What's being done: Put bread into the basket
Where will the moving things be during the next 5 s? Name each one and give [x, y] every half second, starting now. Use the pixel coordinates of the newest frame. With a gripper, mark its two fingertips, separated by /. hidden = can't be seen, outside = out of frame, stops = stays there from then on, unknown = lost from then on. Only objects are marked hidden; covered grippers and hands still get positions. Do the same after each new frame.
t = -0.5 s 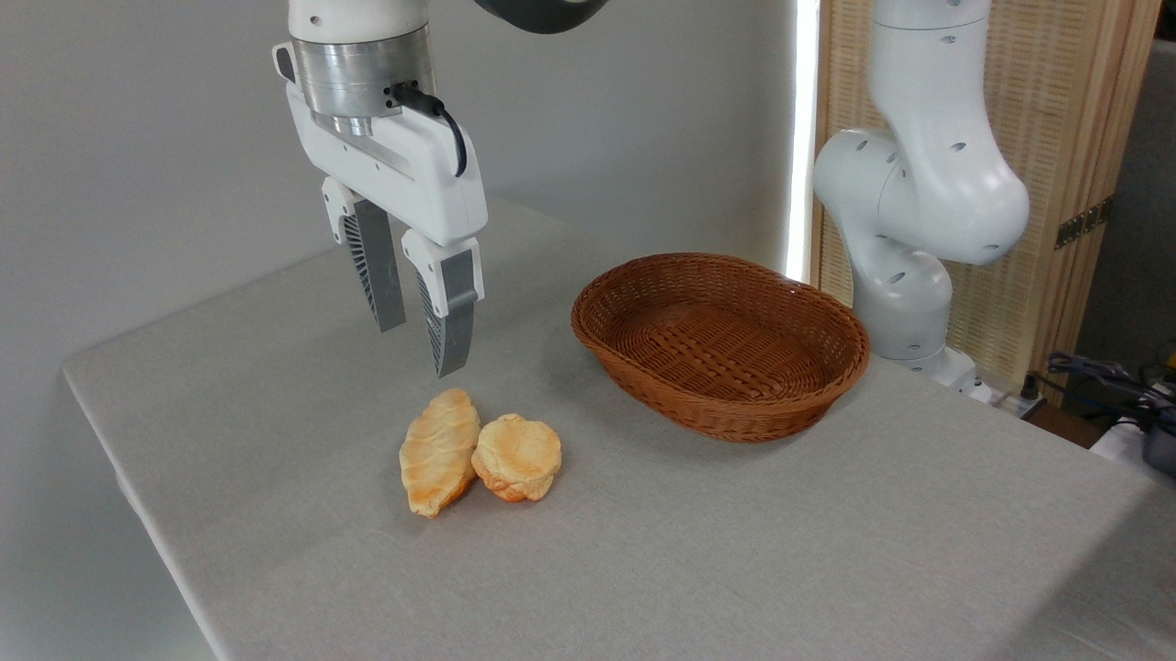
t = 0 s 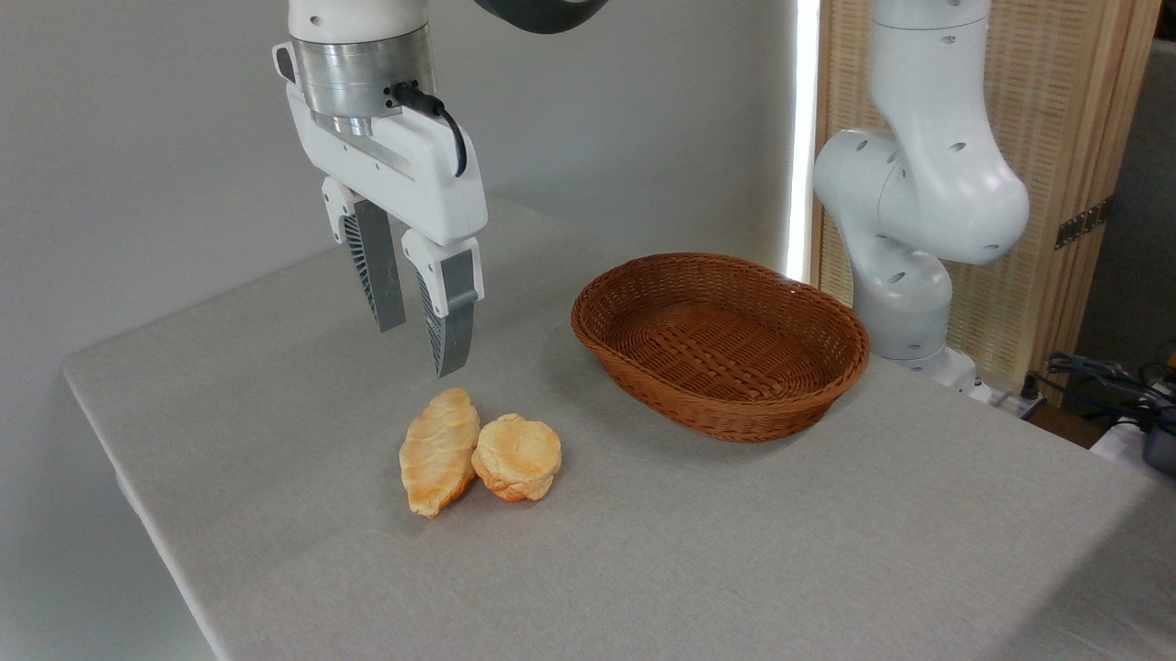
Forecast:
robot gripper: [391, 327]/[450, 371] [391, 327]/[450, 371] [391, 327]/[450, 371] [391, 327]/[450, 371] [391, 327]/[450, 371] [391, 327]/[450, 371] [391, 327]/[450, 371] [391, 327]/[450, 371] [391, 327]/[450, 371] [396, 328]/[455, 373] [428, 346]/[480, 395]

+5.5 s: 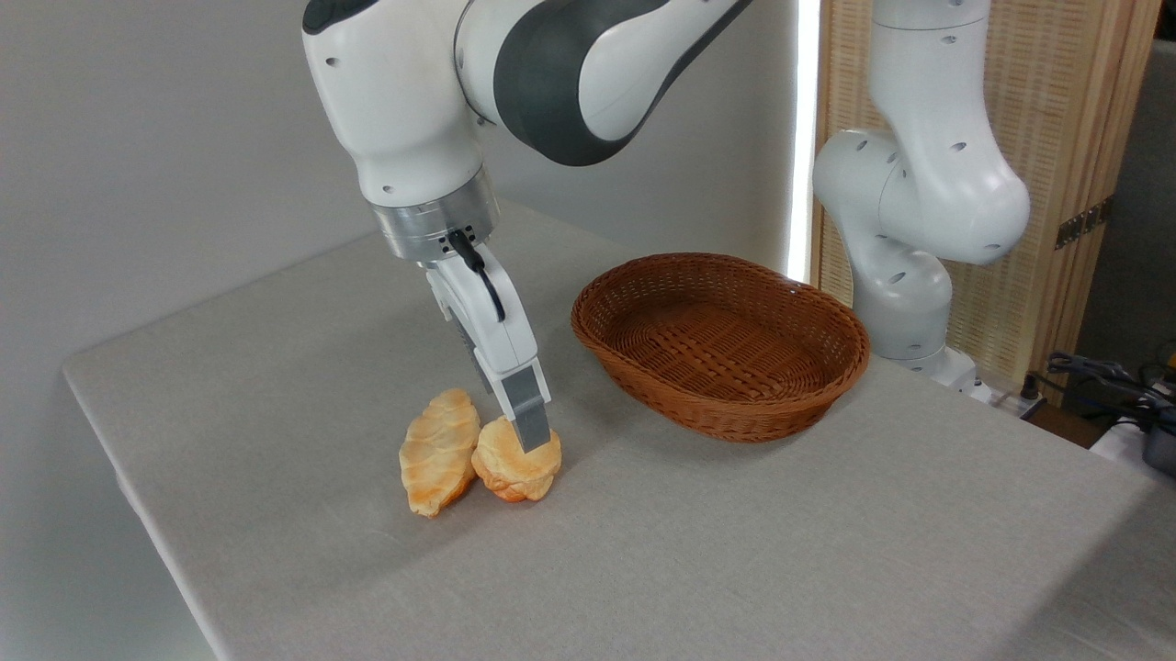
round bread bun: [516, 457] [516, 457] [516, 457] [516, 457] [517, 459] [513, 455] [515, 349] [565, 297] [623, 287] [632, 316] [634, 323]
robot gripper: [500, 389]/[536, 444] [501, 403]/[533, 459] [502, 416]/[530, 474] [503, 430]/[527, 488] [505, 437]/[524, 484] [500, 431]/[517, 472] [499, 325]/[522, 360] [545, 277]/[575, 304] [601, 275]/[632, 296] [609, 274]/[650, 301] [545, 269]/[594, 304]

